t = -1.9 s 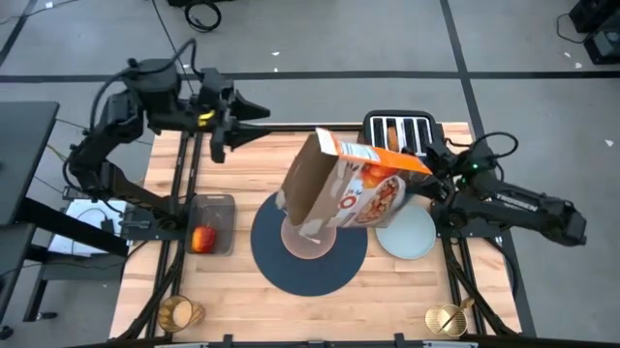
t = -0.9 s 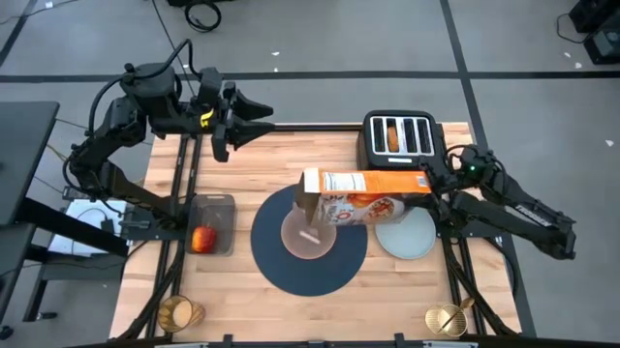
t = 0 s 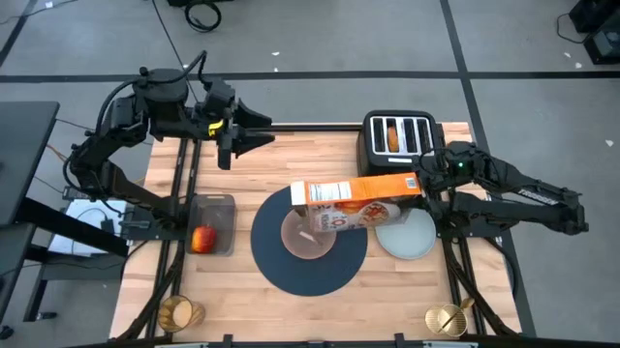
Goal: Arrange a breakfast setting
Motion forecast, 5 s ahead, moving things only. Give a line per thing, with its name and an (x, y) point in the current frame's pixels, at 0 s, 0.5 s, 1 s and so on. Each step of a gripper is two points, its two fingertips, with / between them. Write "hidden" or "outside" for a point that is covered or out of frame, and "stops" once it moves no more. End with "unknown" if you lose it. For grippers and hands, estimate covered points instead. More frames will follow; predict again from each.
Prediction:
robot's left gripper: (273, 123)/(275, 138) (262, 133)/(267, 148) (251, 153)/(257, 167) (253, 162)/(260, 176) (264, 181)/(270, 195) (272, 203)/(278, 216) stops

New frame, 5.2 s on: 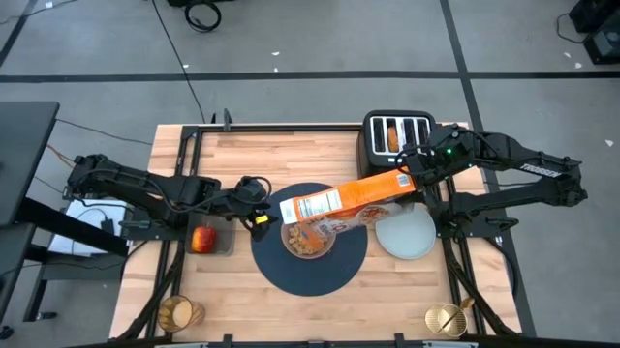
orange and white cereal box: (347, 204) (347, 204) (349, 203) (348, 201) (348, 201) (352, 202) (360, 202) (371, 190) (384, 170) (430, 133) (451, 102)
robot's left gripper: (272, 207)/(279, 219) (272, 207)/(279, 219) (272, 207)/(279, 219) (277, 207)/(283, 219) (271, 202)/(275, 212) (269, 197)/(271, 205) (271, 201)/(272, 207) (285, 191)/(284, 200) (290, 185)/(287, 198) (289, 178)/(287, 192) (321, 148)/(324, 169)
robot's right gripper: (394, 203)/(387, 184) (394, 203)/(387, 184) (396, 200)/(389, 181) (396, 202)/(389, 183) (396, 201)/(389, 182) (397, 204)/(391, 185) (400, 208)/(393, 190) (413, 201)/(405, 182) (425, 193)/(413, 174) (466, 168)/(451, 145) (469, 155)/(454, 131)

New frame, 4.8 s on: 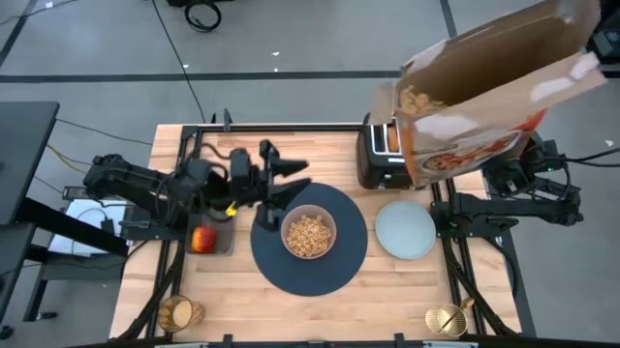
orange and white cereal box: (487, 97) (397, 111) (373, 120) (350, 129) (325, 130) (300, 130) (272, 131) (243, 132) (219, 131) (214, 127) (211, 127)
robot's left gripper: (310, 163)/(310, 179) (300, 147)/(300, 188) (308, 121)/(313, 151) (310, 135)/(314, 149) (310, 149)/(310, 149) (281, 138)/(281, 138) (251, 130)/(251, 130) (229, 129)/(229, 129) (212, 127)/(212, 127) (207, 122)/(210, 124) (206, 109)/(219, 119)
robot's right gripper: (489, 154)/(474, 129) (441, 156)/(429, 133) (406, 161)/(397, 139) (394, 164)/(385, 144) (388, 164)/(378, 141) (391, 161)/(382, 136) (390, 155)/(383, 131) (395, 158)/(385, 135) (394, 155)/(384, 134) (394, 154)/(384, 133) (387, 152)/(381, 132)

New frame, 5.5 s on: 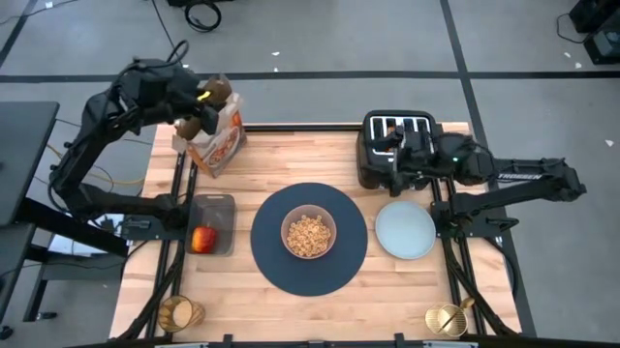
light blue plate: (405, 230) (405, 230) (405, 230) (405, 234) (406, 238) (387, 229) (344, 212) (324, 214) (320, 214) (311, 200) (284, 219)
robot's left gripper: (214, 92)/(227, 103) (236, 107)/(239, 122) (254, 130)/(254, 148) (256, 150)/(253, 170) (254, 168)/(249, 188) (257, 170)/(253, 190) (292, 187)/(282, 212) (325, 212)/(313, 233) (324, 211)/(319, 223) (310, 205)/(309, 209) (254, 225)/(254, 228)
robot's right gripper: (360, 164)/(362, 142) (348, 188)/(352, 165) (386, 247)/(393, 229) (383, 262)/(394, 250) (385, 255)/(389, 252) (387, 252)/(388, 251) (372, 234)/(372, 234) (359, 241)/(359, 240) (350, 235)/(349, 234) (348, 218)/(342, 207) (370, 165)/(368, 148)

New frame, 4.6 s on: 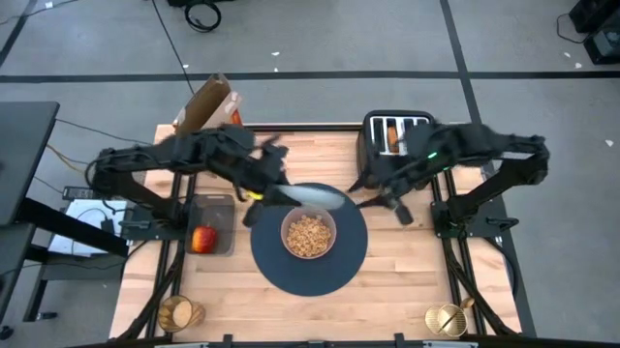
light blue plate: (309, 197) (278, 224) (264, 259) (274, 290) (271, 294) (256, 291) (267, 280) (273, 273) stops
robot's left gripper: (303, 201)/(301, 204) (255, 230)/(255, 233) (273, 270)/(273, 273) (290, 300)/(290, 302) (264, 326)/(264, 330) (265, 312)/(264, 315) (277, 301)/(277, 303) (286, 289)/(285, 291) (283, 287)/(283, 289) (285, 283)/(285, 288) (280, 284)/(280, 298)
robot's right gripper: (353, 207)/(347, 193) (370, 158)/(369, 141) (363, 134)/(366, 119) (378, 160)/(380, 145) (380, 179)/(385, 167) (363, 212)/(368, 200) (359, 243)/(362, 231) (364, 252)/(366, 238) stops

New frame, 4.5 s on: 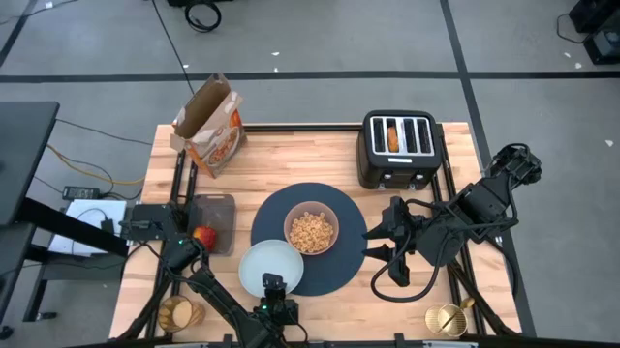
brown bagel: (392, 140) (392, 140) (392, 140) (392, 140) (392, 140) (392, 140) hidden (392, 136) (390, 124) (380, 120) (333, 140)
robot's left gripper: (285, 283)/(285, 288) (280, 284)/(280, 298) (275, 291)/(275, 305) (266, 287)/(265, 303) (274, 260)/(273, 275) (269, 202)/(278, 217) (291, 181)/(304, 191) (291, 186)/(293, 203) (283, 181)/(284, 197) (275, 163)/(276, 180) (282, 169)/(277, 180)
robot's right gripper: (362, 253)/(363, 239) (361, 251)/(362, 237) (356, 243)/(358, 229) (353, 232)/(355, 218) (383, 171)/(392, 163) (390, 150)/(406, 145) (387, 144)/(401, 141) (383, 142)/(392, 141) (387, 138)/(392, 137) (380, 113)/(385, 112) (339, 145)/(340, 142)

